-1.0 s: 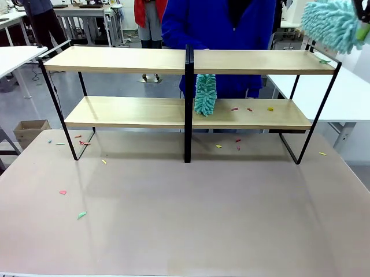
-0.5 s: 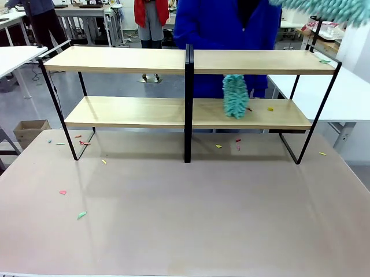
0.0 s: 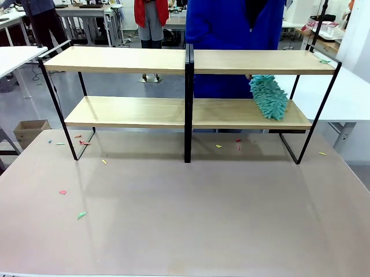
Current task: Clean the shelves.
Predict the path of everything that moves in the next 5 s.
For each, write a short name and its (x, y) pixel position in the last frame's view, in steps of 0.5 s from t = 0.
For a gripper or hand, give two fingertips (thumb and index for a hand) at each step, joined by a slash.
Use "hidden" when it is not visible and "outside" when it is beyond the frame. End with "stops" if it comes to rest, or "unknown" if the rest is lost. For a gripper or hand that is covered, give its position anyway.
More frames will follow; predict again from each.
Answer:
light turquoise microfiber duster with handle: hidden hidden (315, 15) (324, 48) (342, 46) (342, 35) hidden hidden hidden hidden hidden
teal microfiber duster: (267, 94) (296, 96) (269, 86) (219, 111) (194, 122) hidden hidden (197, 118) (202, 109) (200, 111) (204, 121)
green paper scrap: (324, 61) (324, 61) (324, 61) hidden hidden (285, 137) stops
thin green paper scrap: (326, 62) (326, 62) (326, 62) hidden hidden (302, 117) stops
hand on the left: (254, 73)/(249, 78) (271, 77)/(267, 82) (242, 75)/(238, 78) (199, 95)/(194, 100) outside (175, 130)/(170, 132) (178, 117)/(173, 121) (182, 105)/(177, 109) (189, 80)/(183, 83) (203, 82)/(197, 84) (212, 94)/(207, 95)
hand on the right: outside outside outside outside (240, 128)/(243, 132) (248, 130)/(251, 132) (249, 130)/(252, 132) (250, 129)/(253, 132) outside outside outside

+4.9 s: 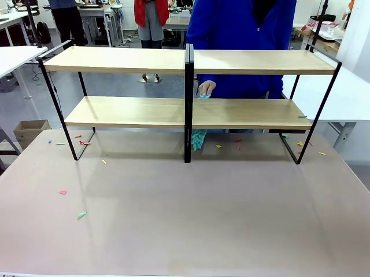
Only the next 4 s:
light turquoise microfiber duster with handle: hidden hidden (298, 107) (290, 185) (290, 194) (289, 203) (289, 209) stops
teal microfiber duster: (201, 120) (217, 124) (234, 127) (246, 125) (250, 122) (253, 118) (241, 118) hidden hidden
green paper scrap: (285, 137) (285, 137) (285, 137) (286, 137) (290, 136) (293, 136) stops
yellow paper scrap: (219, 146) hidden hidden hidden hidden hidden (302, 143) stops
red paper scrap: (238, 140) hidden hidden hidden hidden hidden (284, 136) stops
pink paper scrap: (238, 148) (238, 148) (238, 148) hidden hidden hidden (313, 149) stops
hand on the left: (210, 93)/(204, 95) (222, 96)/(216, 99) (236, 98)/(230, 101) (245, 97)/(239, 101) (242, 96)/(237, 100) (239, 94)/(234, 99) (220, 97)/(215, 103) outside (175, 130)/(171, 132)
robot's left gripper: outside outside (48, 116)/(47, 120) (100, 151)/(94, 160) (91, 142)/(86, 150) stops
robot's right gripper: outside outside outside (354, 196)/(356, 196) (348, 185)/(352, 184) (356, 159)/(360, 156) (362, 118)/outside stops

